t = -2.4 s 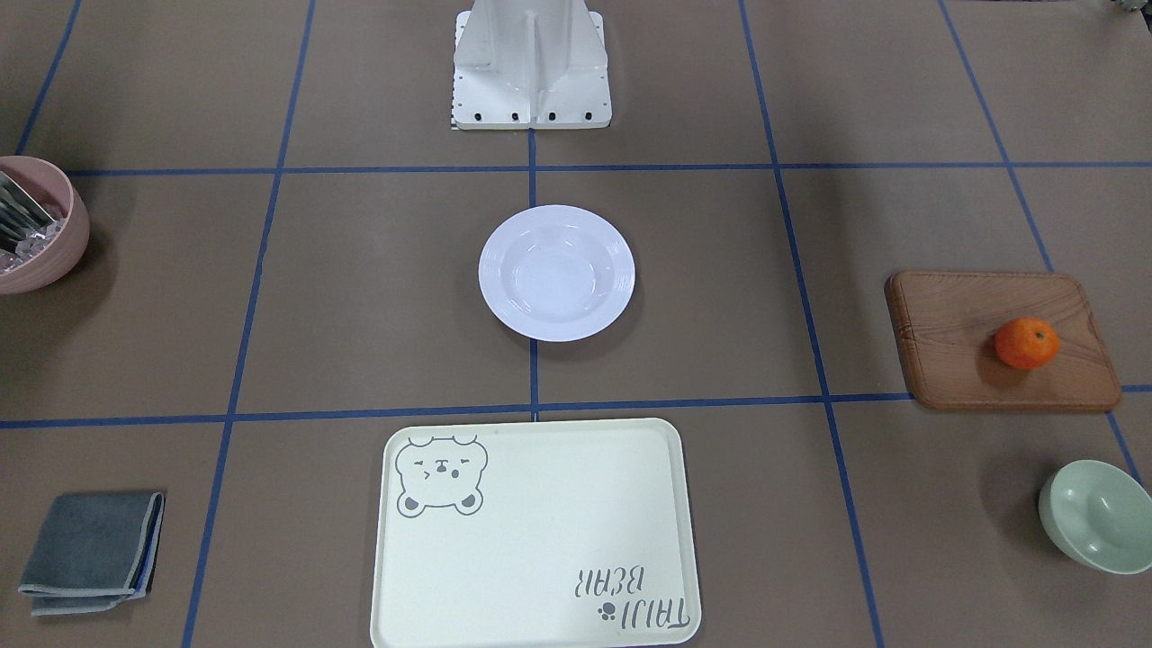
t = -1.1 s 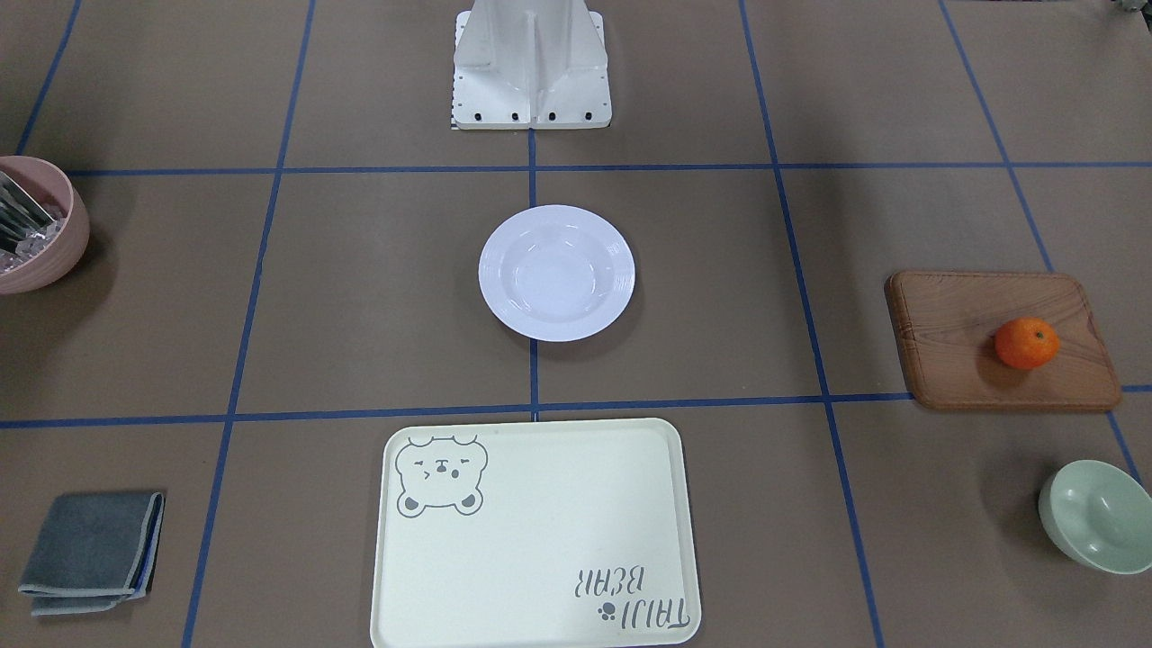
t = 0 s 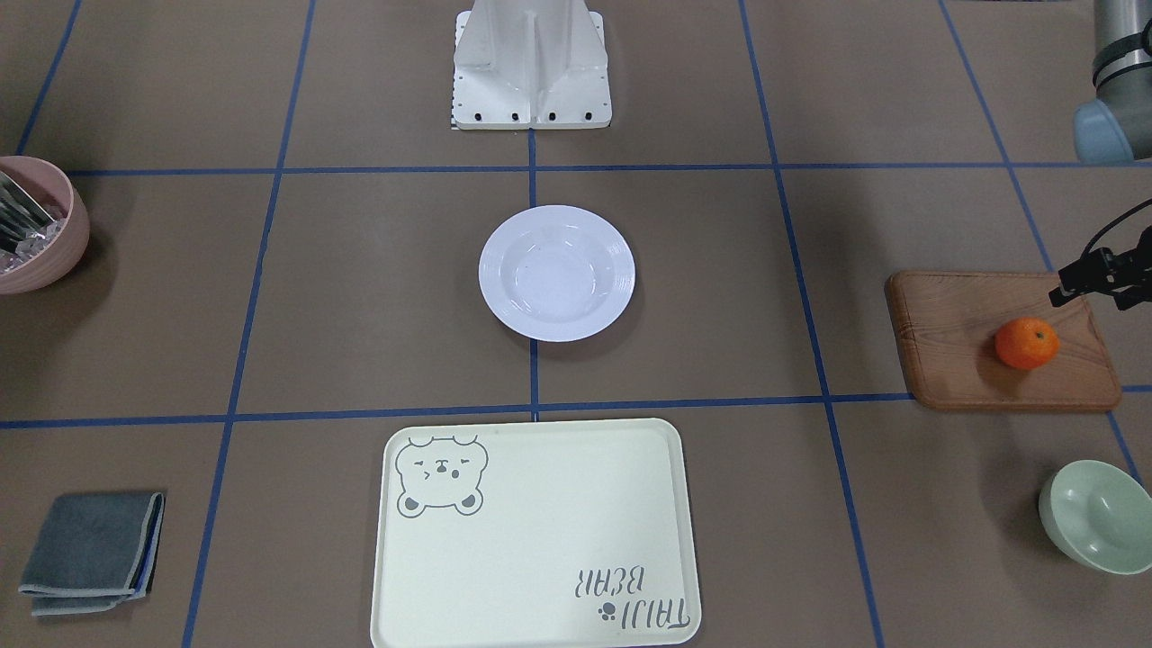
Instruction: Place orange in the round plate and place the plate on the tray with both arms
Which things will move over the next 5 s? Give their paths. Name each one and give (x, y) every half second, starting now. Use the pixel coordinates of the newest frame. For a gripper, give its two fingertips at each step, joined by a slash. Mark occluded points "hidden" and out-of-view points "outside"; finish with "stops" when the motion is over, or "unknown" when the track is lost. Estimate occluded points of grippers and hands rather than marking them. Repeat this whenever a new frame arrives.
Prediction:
orange: (1026, 344) (1026, 344) (1019, 342) (1010, 340) (947, 327) (782, 294) (686, 280) (591, 266) (575, 267) (566, 269) (560, 270)
robot's left gripper: (1115, 306)/(1053, 302) (1078, 334)/(1018, 331) (1059, 340)/(999, 337) (1042, 344)/(991, 340) (997, 331)/(948, 330) (773, 278)/(724, 290) (638, 241)/(591, 253) (604, 259)/(560, 269) (581, 260)/(537, 270) (583, 266)/(537, 276) (622, 285)/(561, 296)
robot's right gripper: outside outside outside outside outside outside outside (37, 307)/outside (149, 306)/(90, 314) (220, 293)/(163, 305) (317, 279)/(266, 293)

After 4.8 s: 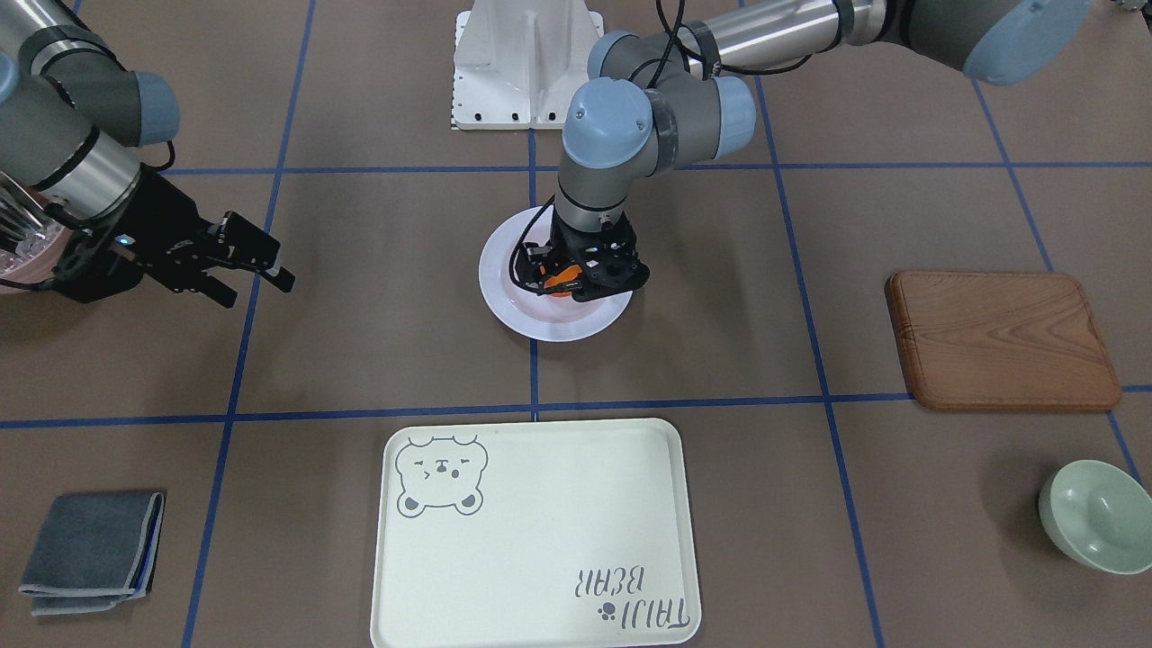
orange: (560, 270) (560, 270) (560, 270) (560, 270) (560, 270) (560, 270) (560, 270) (562, 270) (572, 272) (582, 273) (575, 323)
white round plate: (556, 272) (556, 272) (556, 272) (556, 272) (556, 272) (556, 272) (556, 272) (558, 272) (569, 275) (579, 277) (568, 319)
robot's left gripper: (602, 277)/(543, 290) (701, 305)/(633, 313) (880, 357)/(803, 367) (997, 370)/(913, 378) (1036, 369)/(951, 377) (1060, 367)/(975, 377) (1117, 350)/(1036, 360) outside/(1078, 340) outside/(1098, 330) outside/(1119, 322) outside/(1124, 322)
robot's right gripper: (282, 284)/(229, 297) (363, 278)/(315, 291) (446, 289)/(404, 299) (481, 284)/(445, 294) (493, 273)/(458, 284) (509, 262)/(474, 273) (521, 260)/(485, 271) (529, 260)/(493, 270) (532, 263)/(499, 272) (536, 270)/(519, 275) (537, 272)/(533, 273)

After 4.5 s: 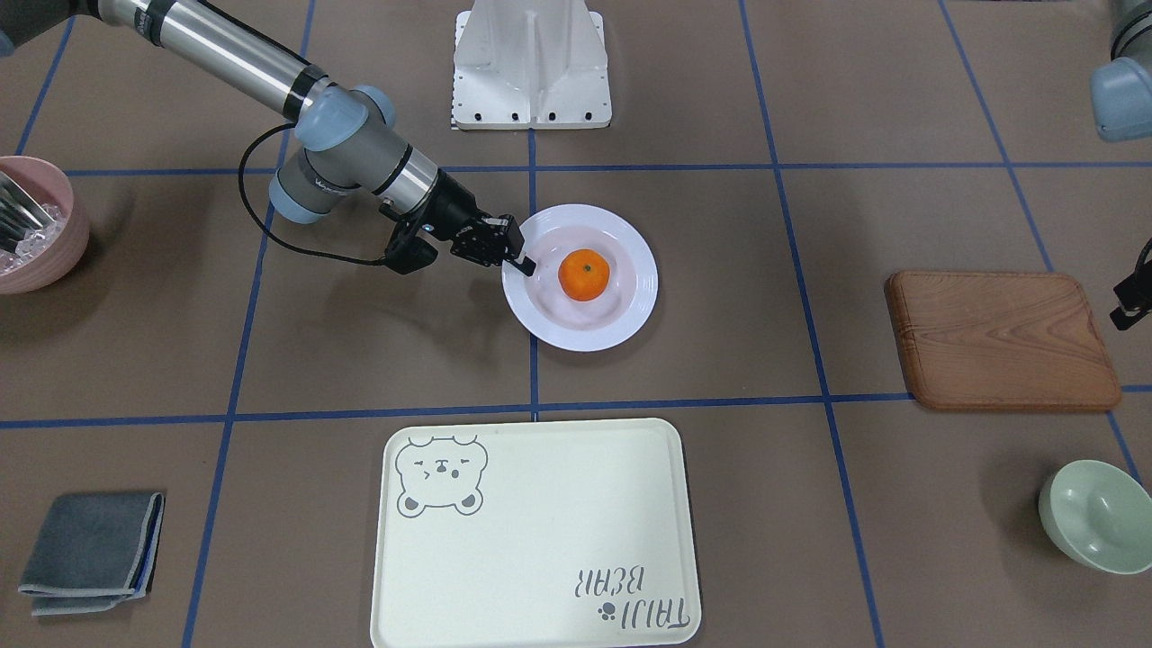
orange: (583, 274) (574, 326) (565, 379) (556, 440) (546, 519) (540, 532) stops
white round plate: (580, 277) (567, 322) (554, 366) (542, 420) (532, 498) (527, 511) stops
robot's left gripper: outside/(1120, 322) outside/(1124, 322) outside/(1138, 320) outside outside outside outside outside outside outside outside
robot's right gripper: (536, 271)/(521, 275) (537, 272)/(533, 273) (525, 296)/(522, 298) (485, 387)/(482, 387) (476, 466)/(472, 464) (475, 476)/(471, 474) (458, 469)/(426, 456) (299, 415)/(231, 405) (34, 307)/outside outside outside

